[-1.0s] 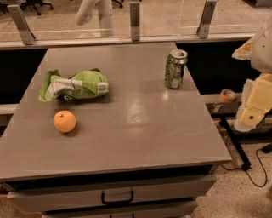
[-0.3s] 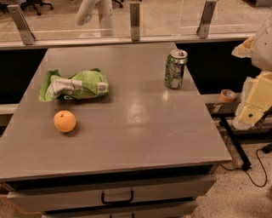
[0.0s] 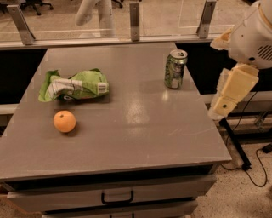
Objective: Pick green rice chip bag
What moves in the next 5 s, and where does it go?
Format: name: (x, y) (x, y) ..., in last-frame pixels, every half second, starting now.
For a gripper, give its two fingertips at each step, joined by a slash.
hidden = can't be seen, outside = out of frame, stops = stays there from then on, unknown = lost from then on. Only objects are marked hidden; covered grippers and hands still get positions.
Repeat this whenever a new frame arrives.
green rice chip bag: (74, 86) (74, 86) (74, 86) (74, 86) (74, 86) (74, 86) (74, 86) (69, 86) (69, 85) (73, 80) (85, 60)
robot gripper: (214, 117)/(211, 45) (164, 104)/(168, 34) (119, 100)/(129, 31) (116, 98)/(125, 32) (110, 100)/(118, 40) (98, 99)/(102, 51) (85, 99)/(90, 62) (79, 97)/(83, 71) (79, 95)/(82, 75) (83, 90)/(86, 70) (96, 70)/(98, 50)

